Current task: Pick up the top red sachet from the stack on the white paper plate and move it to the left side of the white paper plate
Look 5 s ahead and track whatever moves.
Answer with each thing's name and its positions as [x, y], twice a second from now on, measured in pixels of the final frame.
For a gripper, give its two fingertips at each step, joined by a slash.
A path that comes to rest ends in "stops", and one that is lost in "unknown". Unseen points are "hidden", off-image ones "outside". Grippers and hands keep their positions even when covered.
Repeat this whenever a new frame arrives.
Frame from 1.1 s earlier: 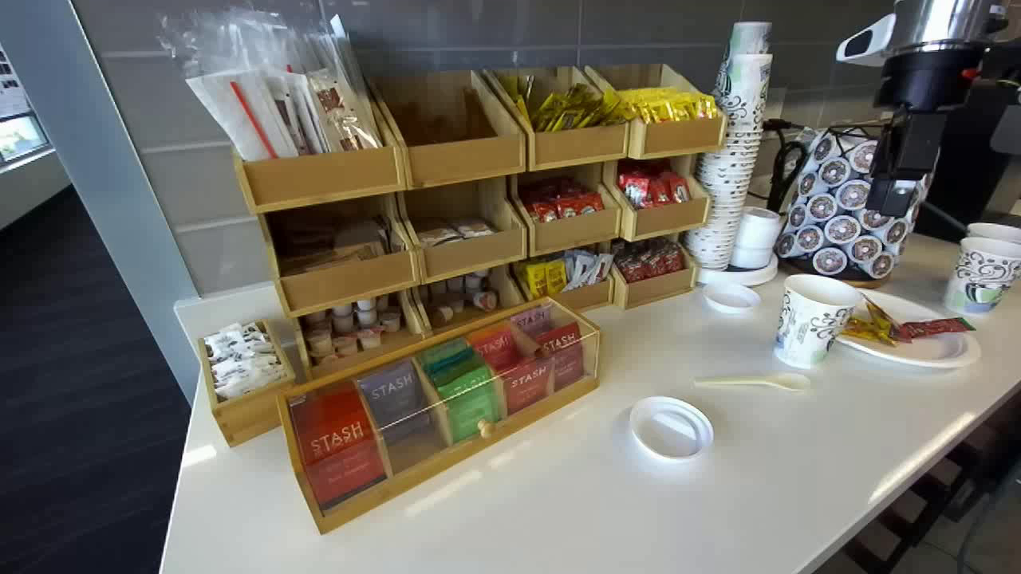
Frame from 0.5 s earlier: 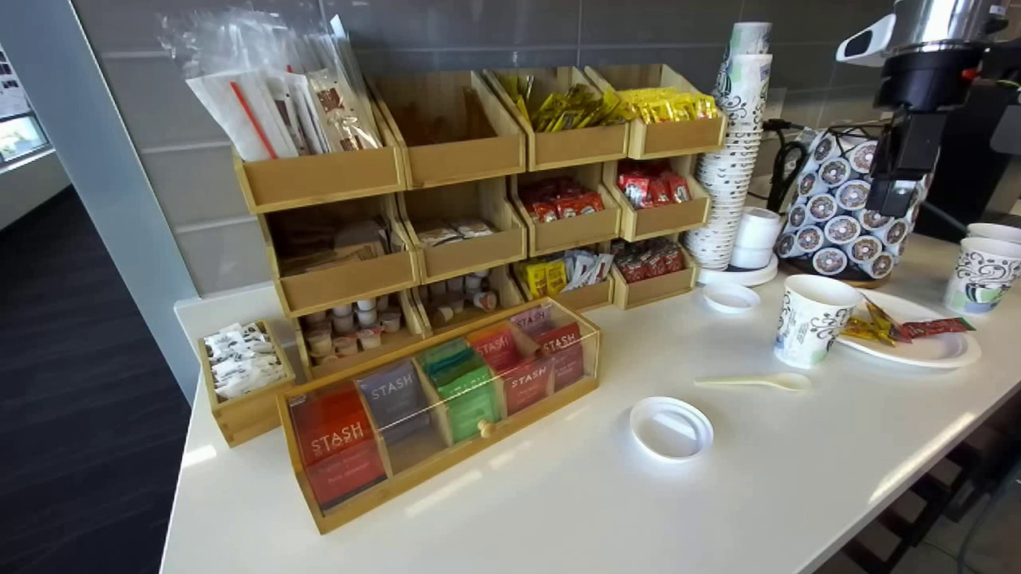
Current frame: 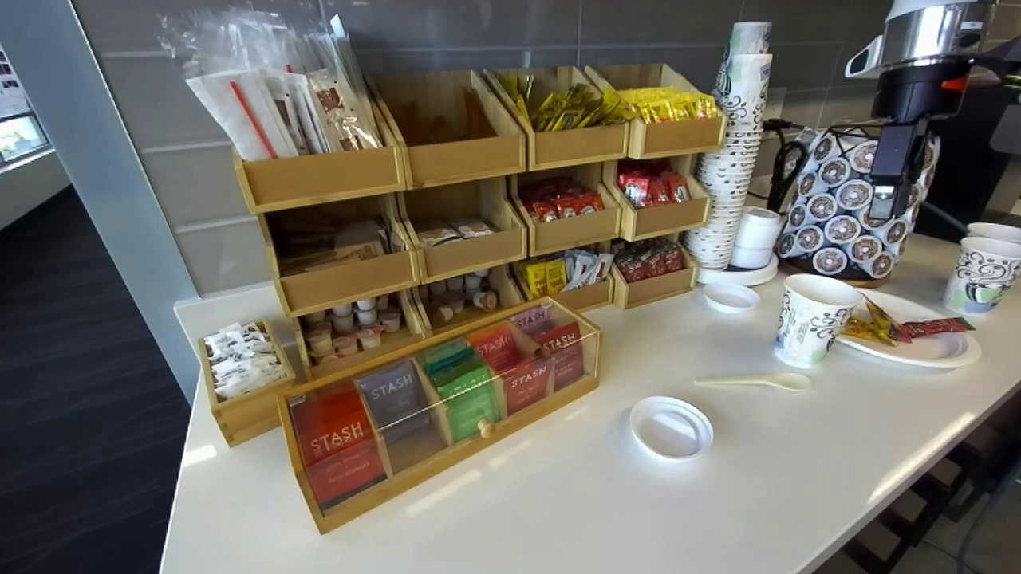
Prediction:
gripper: [894, 216]/[882, 221] [898, 236]/[855, 242] [921, 252]/[856, 261] [960, 261]/[881, 275] [983, 265]/[898, 281] [982, 265]/[897, 281] [934, 276]/[860, 282] [909, 288]/[849, 289] [902, 296]/[856, 296] [886, 297]/[869, 298] [874, 295]/[873, 295]

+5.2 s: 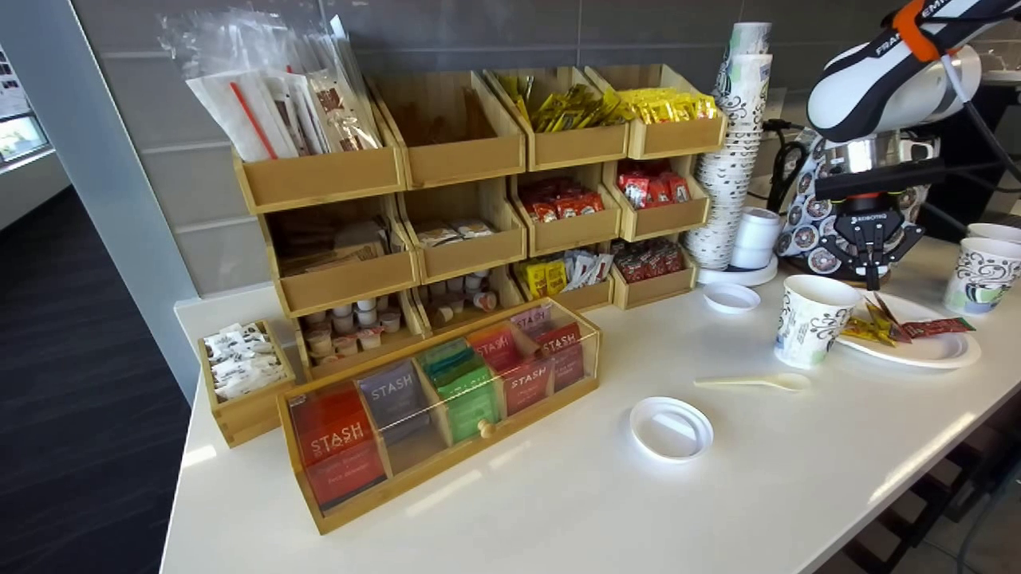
red sachet: [889, 312] [899, 296] [909, 284] [915, 301] [918, 324] [921, 331] [909, 329] [887, 328] stops
gripper: [877, 288]/[876, 288] [907, 267]/[906, 267] [918, 259]/[917, 260] [924, 277]/[923, 278] [926, 300]/[925, 301] [923, 311]/[920, 312] [934, 300]/[885, 310] [935, 286]/[858, 301] [916, 279]/[843, 291] [891, 271]/[823, 278] [920, 246]/[849, 254]

